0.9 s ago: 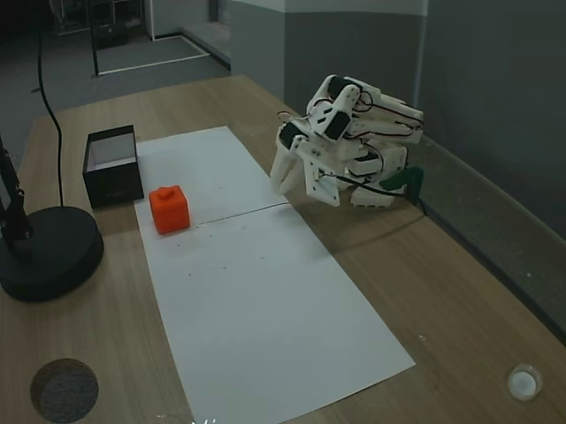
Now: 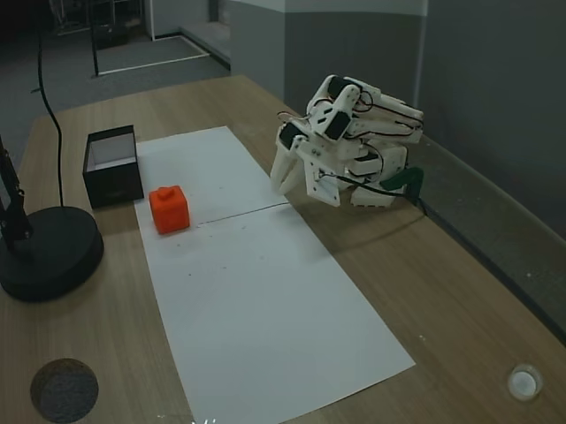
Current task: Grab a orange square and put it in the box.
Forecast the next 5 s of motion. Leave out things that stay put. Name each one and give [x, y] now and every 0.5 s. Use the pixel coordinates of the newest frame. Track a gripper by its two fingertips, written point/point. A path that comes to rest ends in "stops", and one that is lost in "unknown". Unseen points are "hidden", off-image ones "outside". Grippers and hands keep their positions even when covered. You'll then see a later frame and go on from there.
orange cube: [169, 209] [169, 209] [169, 209] [169, 209] [169, 209] [174, 204] [130, 110] [115, 85] [113, 122] [112, 154] [119, 156]
white robot gripper: [273, 188]/[281, 193] [233, 116]/[246, 146] [191, 111]/[220, 145] [155, 155]/[205, 170] [140, 188]/[193, 198] [152, 197]/[192, 203] [115, 101]/[146, 113] [102, 74]/[131, 91] [100, 111]/[127, 127] [91, 115]/[124, 138] [126, 116]/[138, 125]

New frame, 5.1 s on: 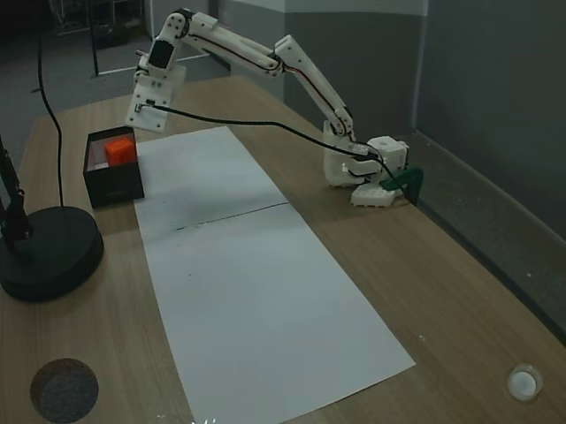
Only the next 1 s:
white robot gripper: [135, 117]/[141, 121] [197, 107]/[203, 112] [243, 110]/[248, 116]

